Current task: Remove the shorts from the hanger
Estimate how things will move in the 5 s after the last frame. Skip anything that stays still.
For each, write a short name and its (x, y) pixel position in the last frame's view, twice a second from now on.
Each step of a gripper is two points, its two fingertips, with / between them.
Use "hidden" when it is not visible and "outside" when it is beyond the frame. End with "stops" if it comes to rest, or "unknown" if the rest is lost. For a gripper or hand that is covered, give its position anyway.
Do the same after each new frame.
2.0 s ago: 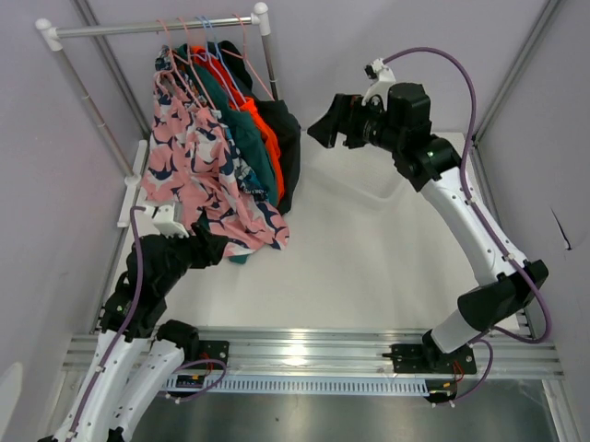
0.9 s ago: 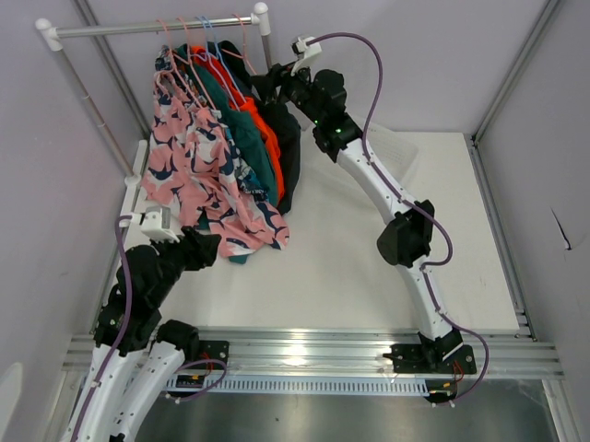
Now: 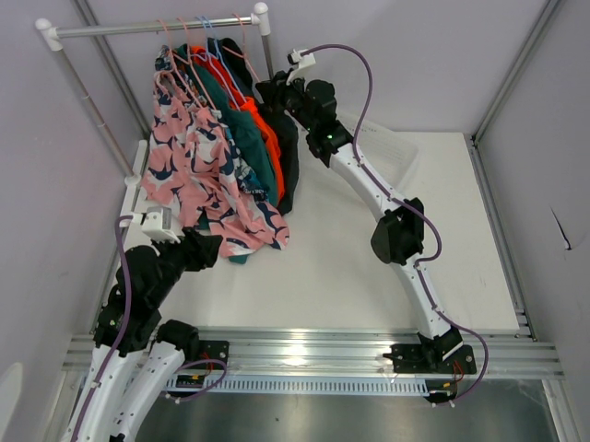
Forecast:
black shorts: (273, 134) (273, 134) (284, 142) (298, 165) (294, 190) (298, 196) (300, 202) (298, 213) (297, 212) (291, 196) (284, 183)
orange shorts: (251, 120) (250, 122) (250, 125) (250, 128) (249, 134) stops
teal shorts: (240, 147) (239, 148) (237, 152) (236, 155) stops
pink hanger: (248, 64) (251, 64) (267, 71) (287, 94) (272, 122) (279, 122) (283, 123) (277, 131) (275, 132) (274, 125) (272, 119)
robot's left gripper: (201, 237)/(221, 236) (201, 237)/(221, 236) (196, 223)/(220, 221) (224, 129)/(251, 132) (279, 133)/(305, 140) (262, 138)/(290, 141) (257, 133)/(285, 134) (266, 128)/(291, 129) (294, 131)/(294, 131) (293, 130)/(293, 130) (290, 117)/(290, 117)
robot's right gripper: (257, 86)/(261, 84) (258, 88)/(258, 88) (281, 79)/(281, 79) (300, 115)/(300, 115) (279, 142)/(279, 142) (291, 145)/(291, 145) (296, 145)/(296, 145) (288, 152)/(288, 152) (282, 160)/(282, 160) (289, 159)/(321, 142) (290, 207)/(322, 191)

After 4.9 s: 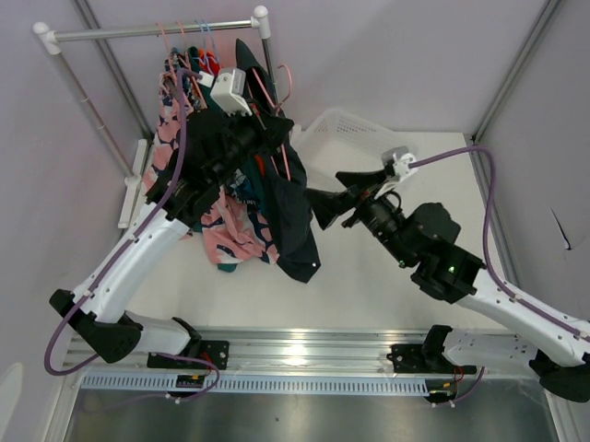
black shorts: (286, 184) (280, 180) (263, 162) (266, 167) (288, 165) (329, 160) (362, 159) (350, 174) stops
pink hanger: (273, 120) (269, 115) (260, 112) (267, 131) (270, 157) (272, 196) (264, 219) (191, 147) (187, 135) (170, 92) (170, 83)
robot's left gripper: (290, 121)/(290, 121) (288, 115)/(288, 115) (267, 92)/(267, 92) (272, 108)/(272, 108) (285, 149)/(285, 149) (334, 242)/(334, 242) (284, 209)/(284, 209) (211, 132)/(211, 132) (187, 110)/(187, 110) (168, 67)/(168, 67) (170, 64)/(170, 64)
robot's right gripper: (304, 189)/(336, 173) (279, 206)/(295, 198) (290, 244)/(291, 243) (295, 220)/(296, 220) (286, 169)/(287, 168) (363, 19)/(365, 19) (366, 77)/(367, 77) (349, 152)/(375, 157) (348, 166)/(373, 171) (340, 178)/(365, 182) (337, 187)/(362, 190)

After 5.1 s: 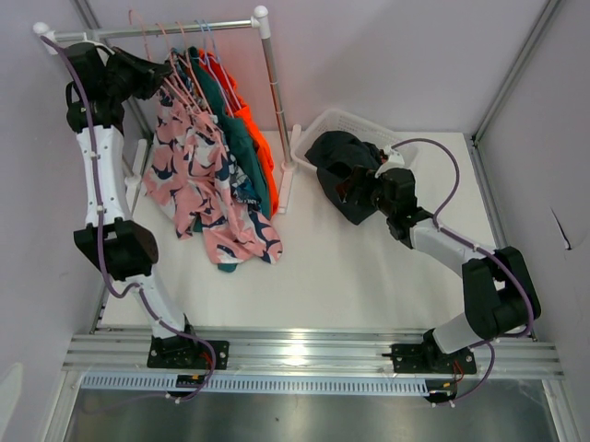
pink hanger: (170, 81) (166, 84) (168, 82) (168, 76) (167, 65) (167, 69) (161, 75) (165, 74) (172, 78) (175, 82) (175, 67)
pink patterned shorts: (203, 184) (203, 184) (205, 181) (206, 180) (207, 178) (209, 176) (207, 176) (208, 176) stops
robot's left gripper: (171, 70)/(172, 69) (171, 80)/(173, 73) (172, 75)/(172, 75) (172, 65)/(172, 65) (166, 47)/(166, 47) (165, 52)/(165, 51) (169, 61)/(170, 56) (172, 85)/(177, 61) (166, 77)/(166, 76) (172, 81)/(172, 81) (167, 57)/(167, 57)
robot's right gripper: (337, 188)/(361, 191) (335, 191)/(360, 194) (334, 194)/(359, 196) (332, 195)/(357, 197) (331, 195)/(356, 197) (328, 197)/(353, 198) (325, 200)/(350, 200) (323, 202)/(347, 202) (326, 204)/(351, 203) (329, 205)/(354, 204) (329, 208)/(354, 207)

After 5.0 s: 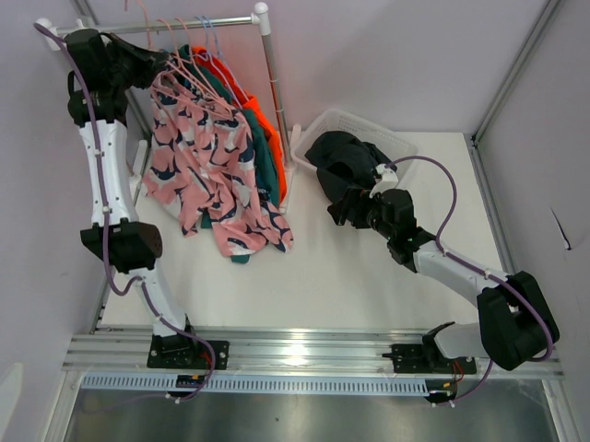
orange shorts: (254, 122) (254, 122) (254, 124) (254, 124) (254, 124) (254, 125) (253, 126) (255, 126) (258, 132) (262, 139) (251, 155)
teal shorts: (243, 146) (243, 146) (243, 148) (243, 148) (243, 148) (243, 149) (241, 150) (241, 150) (238, 155) (234, 160) (227, 166)
pink hanger: (175, 66) (170, 74) (159, 78) (153, 78) (150, 78) (150, 78) (150, 75) (150, 76) (149, 78) stops
blue hanger: (224, 64) (224, 64) (224, 66) (224, 66) (224, 66) (224, 66) (224, 66) (224, 66) (227, 55) (231, 52) (208, 67)
pink patterned shorts: (212, 174) (212, 174) (212, 176) (212, 176) (212, 176) (211, 176) (209, 177) (209, 177) (206, 183) (205, 187) (201, 189)
robot's left gripper: (167, 57)/(167, 57) (165, 75)/(168, 65) (156, 94)/(166, 63) (199, 70)/(216, 51) (244, 91)/(263, 74) (233, 98)/(254, 81) (234, 90)/(250, 78) (244, 82)/(244, 82) (247, 74)/(247, 74) (256, 78)/(256, 78) (236, 89)/(236, 89)
robot's right gripper: (329, 208)/(354, 207) (328, 209)/(353, 209) (326, 210)/(351, 210) (328, 207)/(353, 205) (337, 209)/(364, 207) (338, 213)/(365, 212) (340, 217)/(366, 216) (342, 215)/(368, 215) (311, 165)/(338, 159) (257, 195)/(286, 184) (252, 202)/(284, 191)

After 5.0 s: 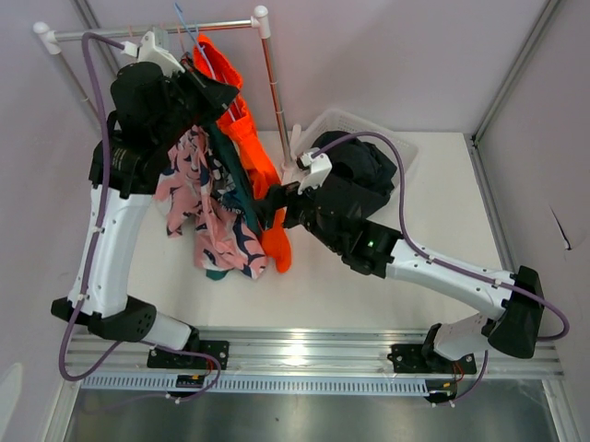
orange shorts: (251, 155) (249, 167) (253, 194) (266, 189) (338, 135) (355, 156) (362, 168) (360, 164) stops
teal shorts: (227, 166) (222, 161) (223, 158) (227, 154) (233, 152) stops
blue hanger: (208, 66) (212, 77) (220, 107) (222, 147) (221, 171) (233, 150) (245, 108) (241, 81) (240, 79) (241, 85) (245, 81)
robot's left gripper: (236, 89)/(236, 89) (237, 100)/(237, 100) (218, 91)/(218, 91) (234, 148)/(234, 148) (225, 177)/(225, 177) (244, 171)/(244, 171) (253, 111)/(253, 111) (239, 84)/(239, 84) (247, 79)/(247, 79) (240, 90)/(259, 80) (204, 70)/(222, 62)
robot's right gripper: (252, 202)/(284, 190) (256, 222)/(256, 222) (264, 282)/(264, 282) (257, 166)/(257, 166) (380, 7)/(380, 7) (365, 83)/(365, 83) (341, 172)/(362, 174) (332, 211)/(357, 211) (327, 207)/(351, 207) (323, 213)/(347, 213) (321, 220)/(345, 219)

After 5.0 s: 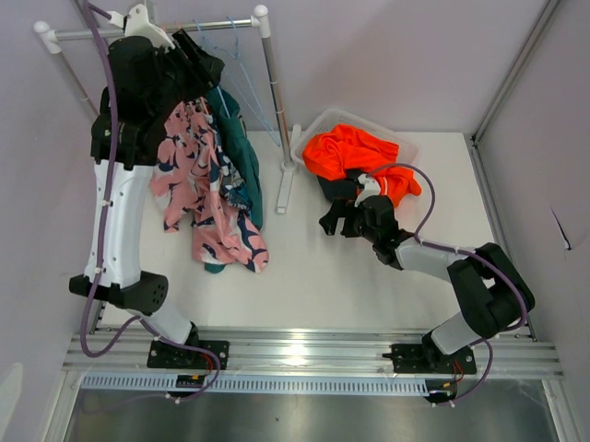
teal shorts: (233, 152) (233, 152) (233, 152) (233, 152) (227, 154) (228, 162) (231, 175) (252, 203) (303, 162) (364, 117) (395, 155)
blue hanger: (245, 81) (251, 80) (248, 81) (246, 81) (247, 81) (245, 82) (241, 84) (253, 78) (254, 75) (257, 74) (241, 82)
blue hanger: (209, 73) (209, 73) (209, 73) (209, 73) (193, 58) (192, 68) (190, 103) (202, 134) (207, 175) (213, 202) (216, 185)
pink patterned shorts: (202, 185) (202, 185) (202, 185) (202, 185) (191, 192) (184, 202) (185, 202) (187, 201) (188, 199) stops
robot's left gripper: (204, 71)/(221, 62) (211, 93)/(228, 85) (215, 95)/(229, 88) (224, 90)/(224, 90) (208, 75)/(208, 75) (210, 89)/(210, 89) (199, 93)/(199, 93) (211, 134)/(211, 134) (181, 184)/(181, 184) (204, 197)/(204, 197) (211, 181)/(211, 181)
robot's right gripper: (321, 220)/(345, 219) (320, 221)/(343, 220) (318, 221)/(342, 219) (317, 220)/(340, 218) (226, 197)/(254, 173) (212, 209)/(238, 191) (243, 265)/(243, 265) (250, 247)/(250, 247) (295, 123)/(295, 123) outside (373, 104)/(373, 104)

